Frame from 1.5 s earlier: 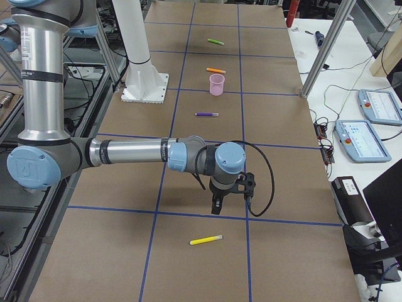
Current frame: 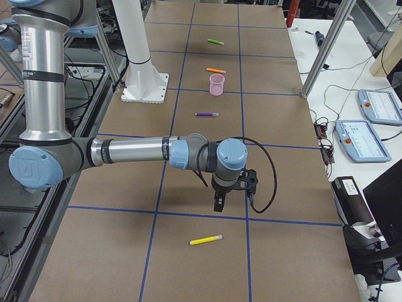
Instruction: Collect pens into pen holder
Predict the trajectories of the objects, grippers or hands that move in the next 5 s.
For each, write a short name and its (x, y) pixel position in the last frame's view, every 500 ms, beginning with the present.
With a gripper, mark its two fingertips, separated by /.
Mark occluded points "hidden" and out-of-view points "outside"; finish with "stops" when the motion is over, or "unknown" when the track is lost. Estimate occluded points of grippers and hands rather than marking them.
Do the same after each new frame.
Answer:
robot's left gripper: outside (238, 1)/(235, 6) (234, 16)/(231, 21) (228, 29)/(224, 35) (223, 36)/(219, 43) (221, 39)/(217, 45) (220, 41)/(217, 46) (220, 42)/(217, 46) stops

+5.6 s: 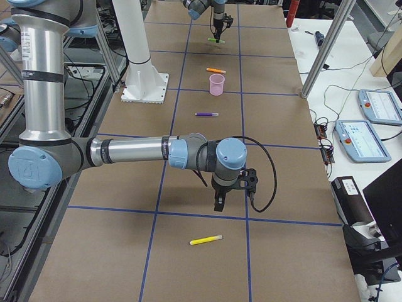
green pen: (216, 40) (223, 37) (229, 34) (236, 34) (240, 34) stops
robot's left gripper: (218, 43)/(218, 44) (224, 37)/(223, 38) (232, 36)/(231, 37) (240, 35)/(239, 37) (243, 36)/(242, 37) stops
robot's right gripper: (220, 184)/(218, 206) (226, 178)/(225, 200) (221, 198)/(220, 220) (218, 218)/(220, 241) (213, 221)/(215, 243) (211, 224)/(214, 245) (213, 227)/(216, 247) (213, 229)/(215, 246) (212, 230)/(214, 245) stops

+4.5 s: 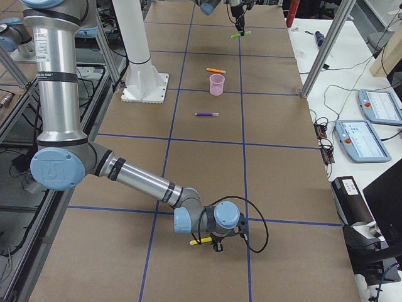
green pen: (241, 34) (241, 34) (241, 34) (242, 34) (245, 35) (246, 37) (236, 49) (228, 59) (226, 65) (224, 72) (221, 77)
yellow pen: (206, 240) (206, 240) (206, 240) (210, 236) (216, 230) (224, 223) (234, 211) (243, 200) (247, 192) (251, 183) (257, 169)
robot's left gripper: (244, 37)/(243, 38) (244, 37)/(243, 38) (244, 36)/(243, 37) (244, 36)/(243, 38) (248, 35)/(248, 36) (248, 39)/(247, 40) (236, 51)/(235, 52) (230, 61)/(228, 61) (228, 69)/(227, 69) (227, 72)/(225, 72) (224, 74)/(221, 74)
robot's right gripper: (212, 232)/(214, 243) (211, 233)/(213, 243) (211, 234)/(212, 243) (211, 237)/(211, 241) (216, 231)/(217, 235) (228, 220)/(229, 224) (242, 208)/(243, 212) (247, 198)/(248, 202) (250, 190)/(252, 194) (253, 182)/(254, 186) (257, 173)/(258, 177)

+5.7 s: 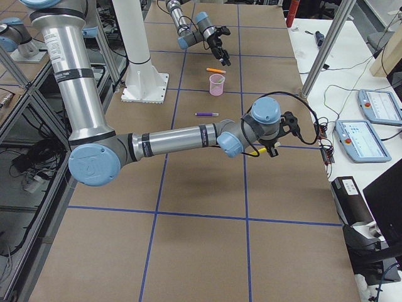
yellow pen: (264, 150) (262, 132) (259, 114) (256, 96) (251, 93) (246, 90) stops
robot's left gripper: (229, 67)/(225, 67) (230, 59)/(227, 60) (225, 56)/(223, 59) (224, 58)/(221, 62) (224, 62)/(222, 68) (225, 66)/(223, 71) (225, 69)/(223, 74) (223, 70)/(221, 75) stops
robot's right gripper: (268, 147)/(269, 151) (271, 123)/(273, 126) (269, 103)/(271, 106) (259, 93)/(260, 96) (250, 87)/(251, 90) (247, 85)/(249, 88) stops

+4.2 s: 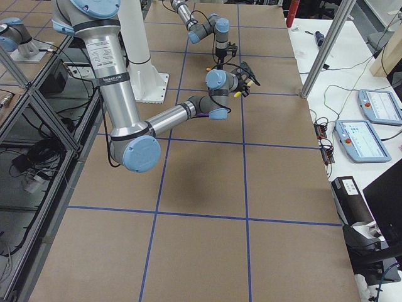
yellow pen: (244, 89) (244, 89) (244, 89) (243, 87) (239, 78) (235, 70) (230, 67) (223, 68) (222, 72) (218, 80) (217, 83)
orange pen: (216, 70) (216, 70) (216, 70) (217, 68) (222, 61) (227, 53) (229, 49) (230, 48) (231, 48) (231, 48) (234, 45)
robot's left gripper: (221, 71)/(220, 75) (221, 72)/(220, 75) (221, 72)/(220, 75) (219, 73)/(219, 75) (221, 66)/(221, 67) (231, 54)/(230, 55) (235, 50)/(234, 51) (235, 50)/(235, 51) (235, 50)/(235, 51) (235, 50)/(235, 51) (239, 47)/(238, 48)
robot's right gripper: (247, 85)/(249, 87) (247, 85)/(249, 87) (247, 85)/(249, 88) (247, 85)/(249, 87) (246, 82)/(248, 84) (241, 68)/(242, 70) (229, 60)/(231, 62) (224, 65)/(226, 67) (223, 70)/(225, 72) (221, 68)/(226, 73) (220, 61)/(227, 73)

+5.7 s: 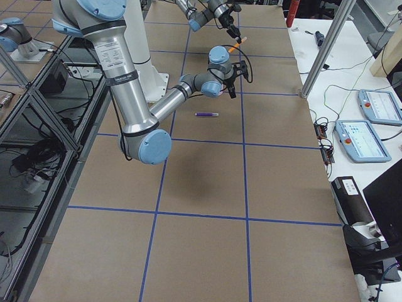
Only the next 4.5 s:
orange pen: (237, 45) (230, 48) (226, 58) (225, 62) (225, 64) (225, 66) stops
robot's left gripper: (242, 45)/(241, 45) (235, 48)/(233, 47) (229, 58)/(227, 58) (228, 64)/(227, 63) (229, 66)/(227, 65) stops
robot's right gripper: (231, 83)/(234, 97) (233, 98)/(232, 111) (227, 102)/(226, 115) (223, 104)/(222, 116) (220, 102)/(218, 113) (217, 102)/(215, 113) (215, 104)/(214, 115) (215, 107)/(213, 118) (213, 110)/(212, 118) (212, 112)/(211, 119)

